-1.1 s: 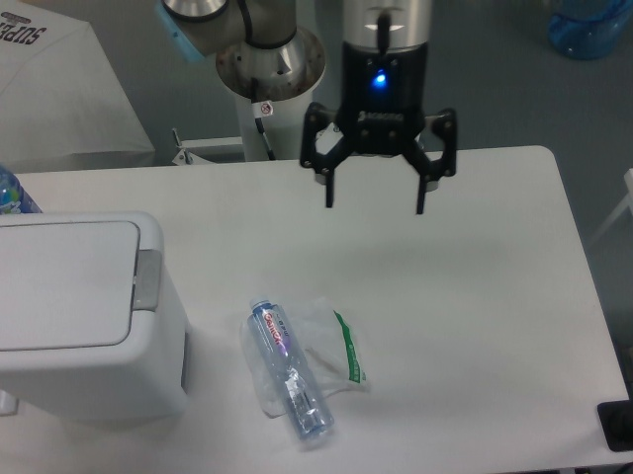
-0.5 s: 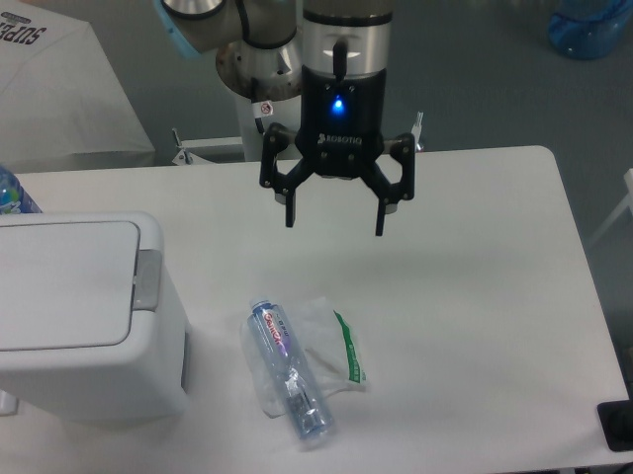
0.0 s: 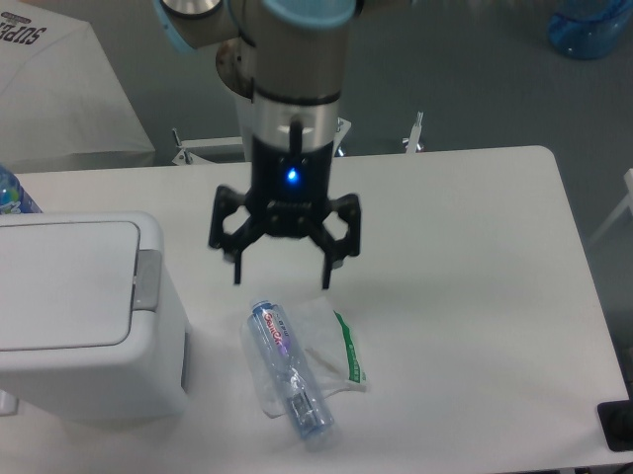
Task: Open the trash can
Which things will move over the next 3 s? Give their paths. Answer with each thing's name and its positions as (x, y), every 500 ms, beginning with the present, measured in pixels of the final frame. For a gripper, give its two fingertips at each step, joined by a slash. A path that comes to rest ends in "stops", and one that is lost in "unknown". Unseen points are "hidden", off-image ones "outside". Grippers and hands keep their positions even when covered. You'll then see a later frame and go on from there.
gripper: (322, 284)/(240, 279) (278, 304)/(198, 305) (249, 290)/(170, 290) (241, 281)/(162, 279) (237, 283)/(159, 281) stops

